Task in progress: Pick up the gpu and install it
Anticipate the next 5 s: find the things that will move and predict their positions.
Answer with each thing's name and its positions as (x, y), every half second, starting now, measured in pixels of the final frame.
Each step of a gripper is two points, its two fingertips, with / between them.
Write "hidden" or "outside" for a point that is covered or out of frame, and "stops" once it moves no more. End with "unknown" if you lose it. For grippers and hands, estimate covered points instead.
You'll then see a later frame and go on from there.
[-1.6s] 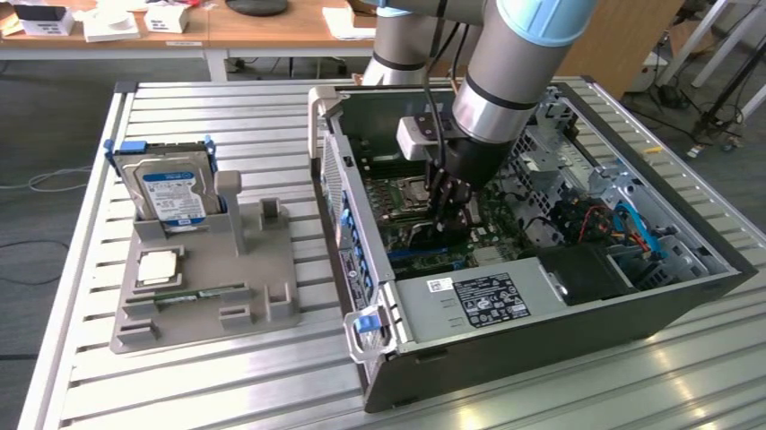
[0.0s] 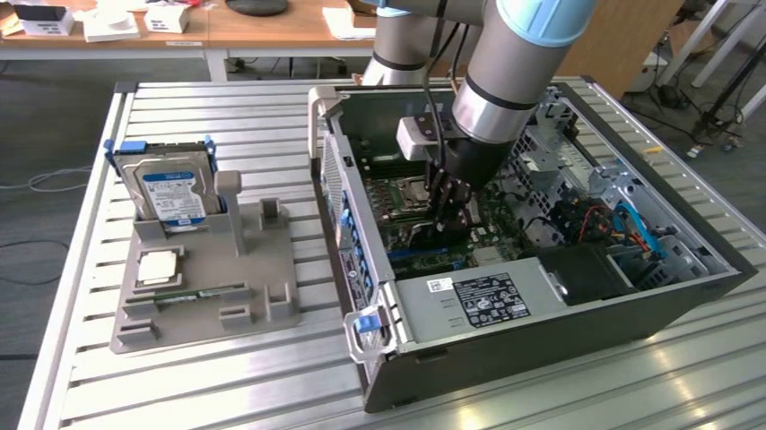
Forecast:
gripper: (429, 223)/(433, 233) (429, 223)/(433, 233) (428, 221)/(434, 235) (428, 221)/(434, 235) (428, 221)/(434, 235) (427, 219)/(434, 236) (427, 219)/(435, 237) (428, 216)/(435, 234) (430, 210)/(438, 228) (432, 204)/(440, 222) (434, 198)/(442, 216)

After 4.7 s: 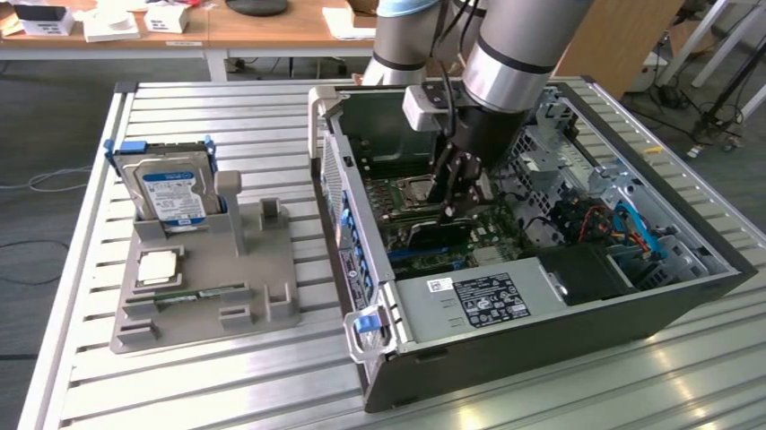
gripper: (433, 201)/(441, 220) (435, 196)/(443, 214) (437, 191)/(445, 210) (438, 189)/(446, 207) (438, 188)/(446, 207) (438, 187)/(447, 205) (439, 186)/(447, 205) (439, 186)/(447, 205) (439, 186)/(447, 204) (441, 192)/(444, 199) (443, 195)/(443, 196)

